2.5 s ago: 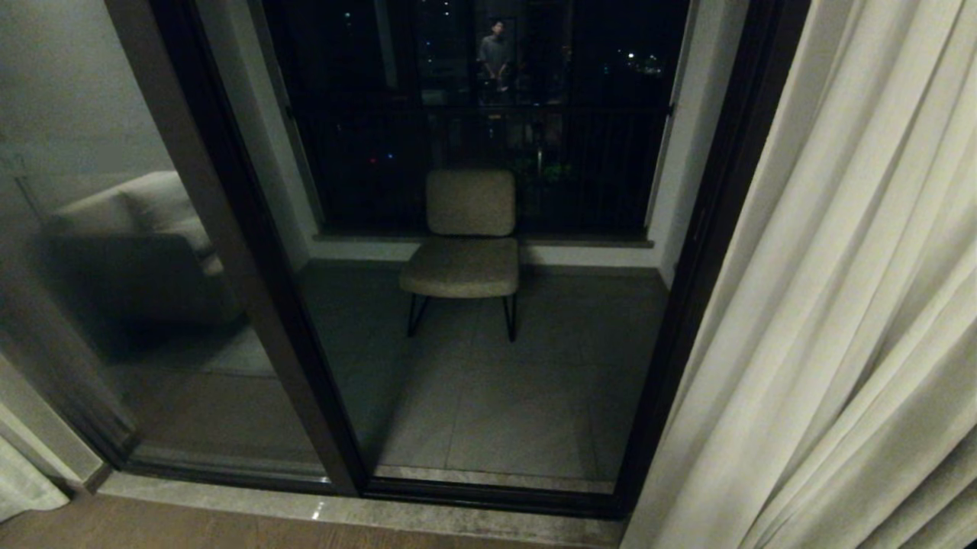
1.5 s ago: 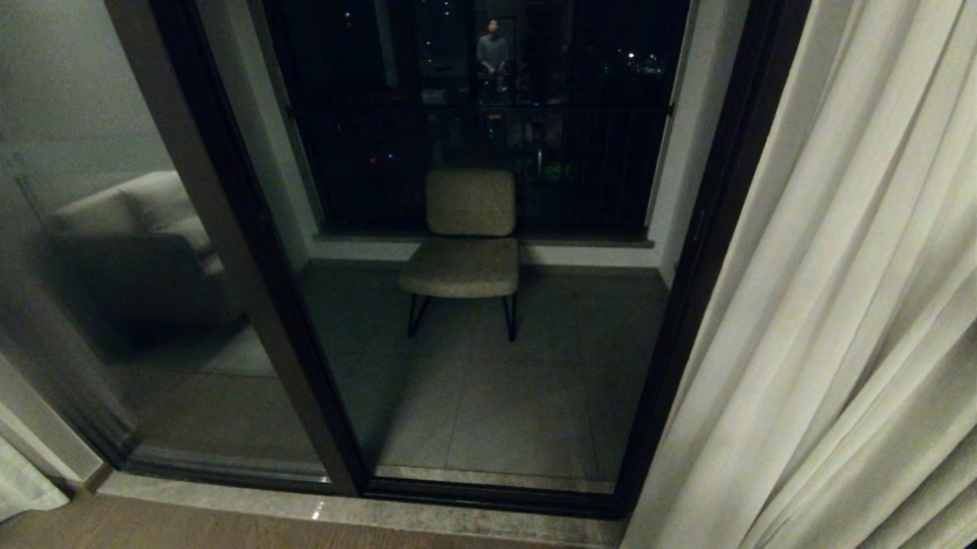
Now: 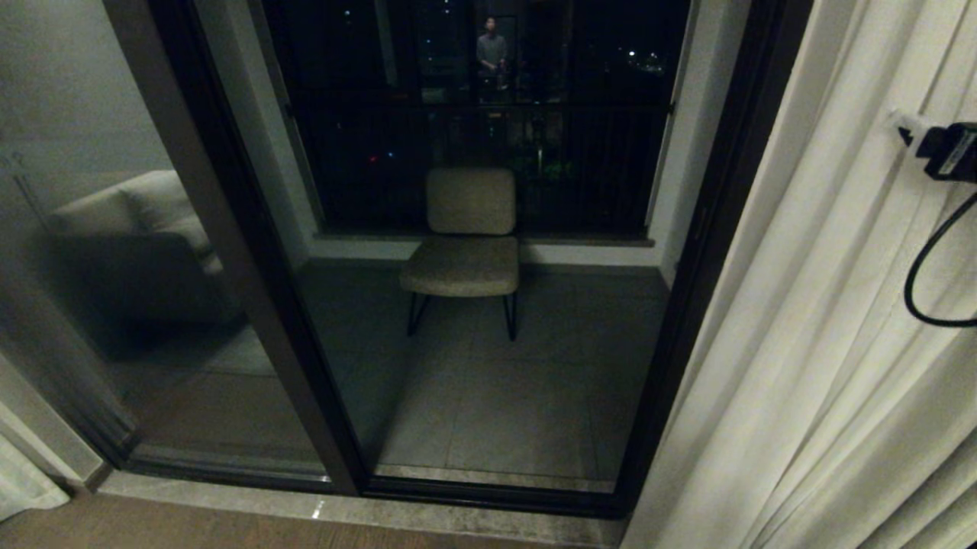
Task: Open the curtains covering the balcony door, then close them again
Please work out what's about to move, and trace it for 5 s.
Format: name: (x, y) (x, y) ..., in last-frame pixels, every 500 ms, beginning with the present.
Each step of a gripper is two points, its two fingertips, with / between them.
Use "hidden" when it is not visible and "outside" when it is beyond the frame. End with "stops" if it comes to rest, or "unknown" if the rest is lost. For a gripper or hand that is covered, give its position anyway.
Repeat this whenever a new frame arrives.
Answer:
white sheer curtain: (832, 282) (832, 282) (831, 282) (807, 281) (796, 281) (796, 281) (805, 281) (814, 283) (824, 288) (822, 294) (820, 302)
white sheer curtain: (21, 486) (21, 486) (21, 486) (21, 486) (21, 486) (22, 486) (24, 485) (29, 483) (35, 475) (42, 464) (49, 448)
robot's right gripper: (894, 120)/outside (886, 119)/(948, 121) (897, 121)/(899, 121) (848, 108)/(851, 108) (833, 107)/(835, 107) (835, 110)/(837, 110) (833, 114)/(835, 114) (828, 116)/(830, 116) (829, 116)/(831, 116) (809, 115)/(811, 115) (795, 120)/(797, 120)

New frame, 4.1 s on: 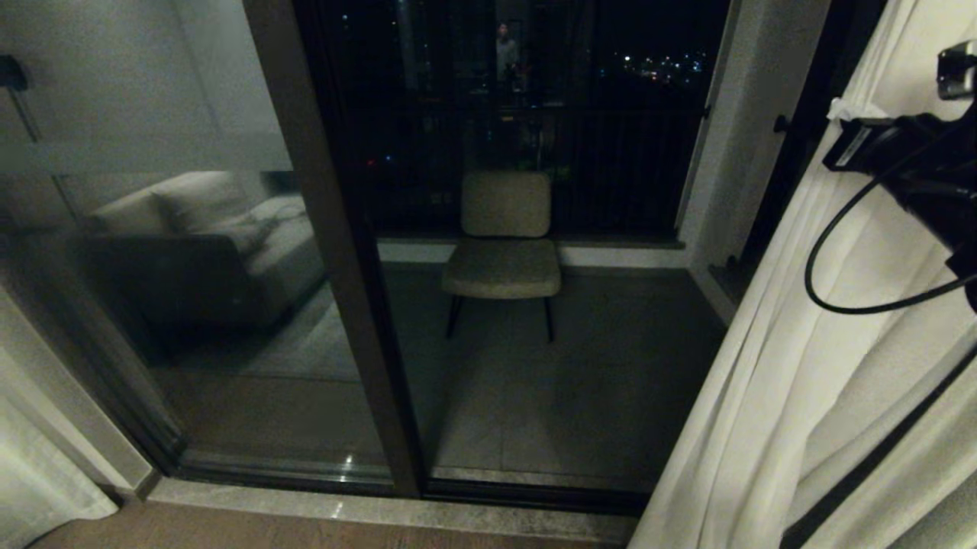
white sheer curtain: (827, 290) (819, 295) (822, 303) (828, 307) (833, 311) (830, 311) (826, 310) (823, 310) stops
white sheer curtain: (37, 473) (44, 460) (51, 444) (59, 422) (68, 393) (76, 363) (85, 330) (97, 303) (112, 286) (127, 270) (134, 262)
robot's right gripper: (829, 115)/(831, 115) (803, 117)/(805, 117) (793, 120)/(795, 120) (790, 124)/(792, 124) (790, 124)/(792, 124) (784, 123)/(786, 123) (772, 126)/(774, 126) (758, 127)/(760, 127) stops

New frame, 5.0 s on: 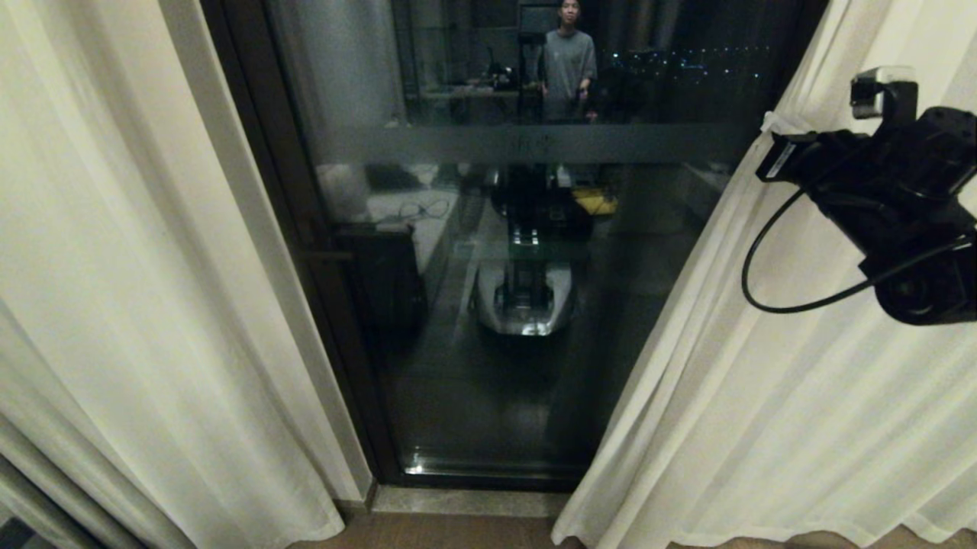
white sheer curtain: (817, 313) (816, 310) (806, 298) (792, 288) (791, 289) (799, 296) (807, 303) (817, 302) (824, 297) stops
robot's right gripper: (760, 127)/(762, 127) (765, 120)/(767, 120) (733, 118)/(735, 118) (670, 129)/(672, 128) (647, 138)/(649, 138) (701, 129)/(703, 129) (764, 128)/(766, 127) (765, 133)/(767, 133) (747, 133)/(785, 128) (781, 126)/(850, 115) (837, 185)/(929, 172)

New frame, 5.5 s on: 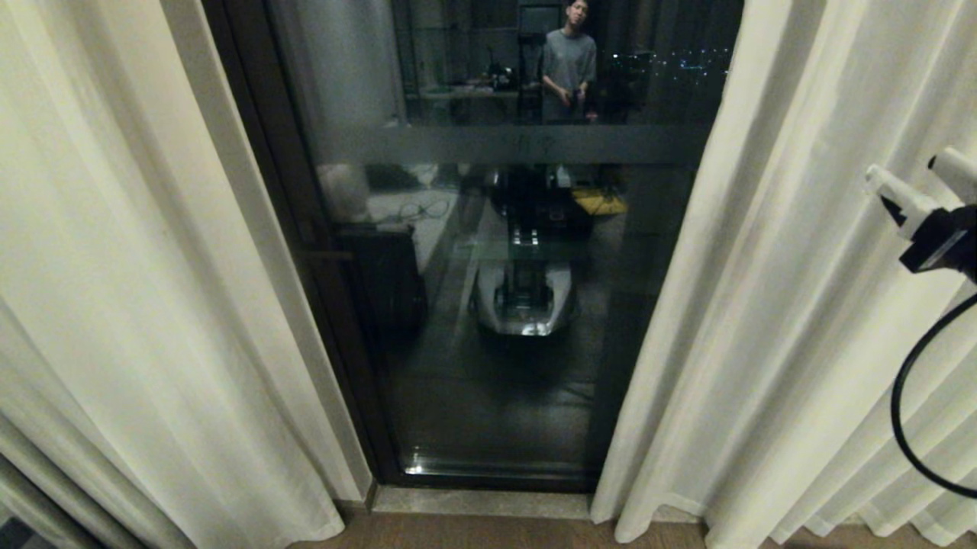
white sheer curtain: (814, 291) (811, 290) (816, 292) (820, 293) (823, 293) (823, 293) (822, 293) (821, 293) (824, 292) (840, 297) (853, 305)
white sheer curtain: (134, 262) (134, 262) (134, 262) (134, 262) (134, 262) (134, 262) (134, 262) (134, 262) (135, 262) (148, 261) (161, 260)
robot's right gripper: (871, 176)/(930, 169) (904, 260)/(907, 259) (952, 385)/(955, 385) outside outside outside stops

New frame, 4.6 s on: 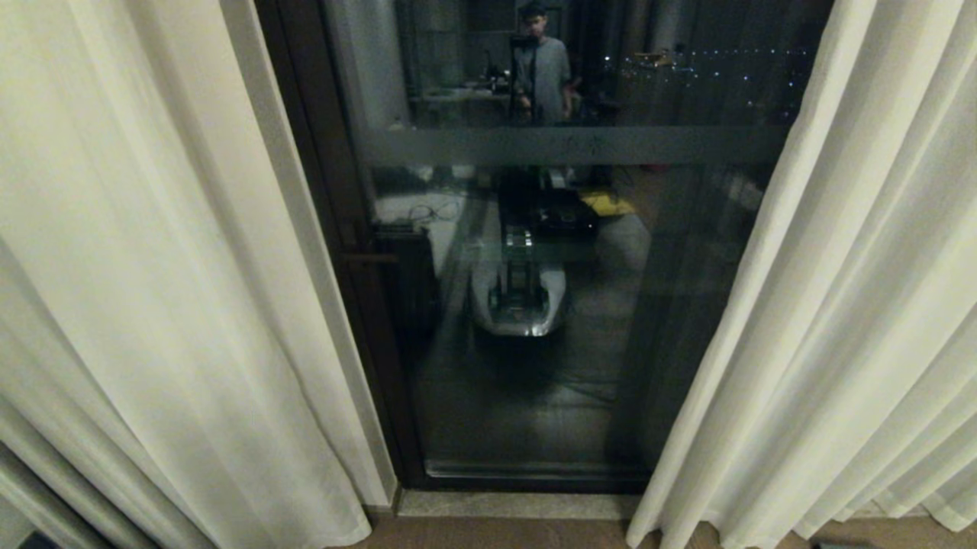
robot's left gripper: outside outside outside outside outside outside (35, 96)/(38, 95) (38, 122)/(100, 112) (41, 129)/(133, 113) (84, 122)/(175, 107) (123, 119)/(204, 106)

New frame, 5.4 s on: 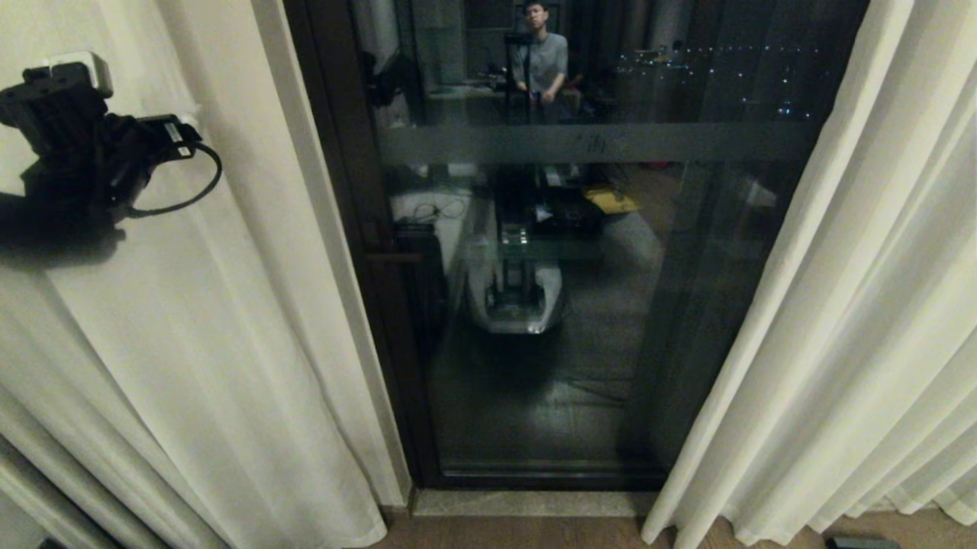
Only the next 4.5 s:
white sheer curtain: (165, 259) (164, 259) (163, 260) (161, 261) (158, 263) (153, 264) (148, 265) (164, 265) (193, 264) (204, 264)
robot's left gripper: (129, 131)/(206, 117) (136, 134)/(210, 121) (143, 141)/(215, 128) (139, 148)/(210, 135) (155, 138)/(190, 132) (168, 135)/(170, 134) (167, 125)/(169, 125) (195, 117)/(198, 117) (234, 109)/(237, 109) (250, 106)/(252, 106)

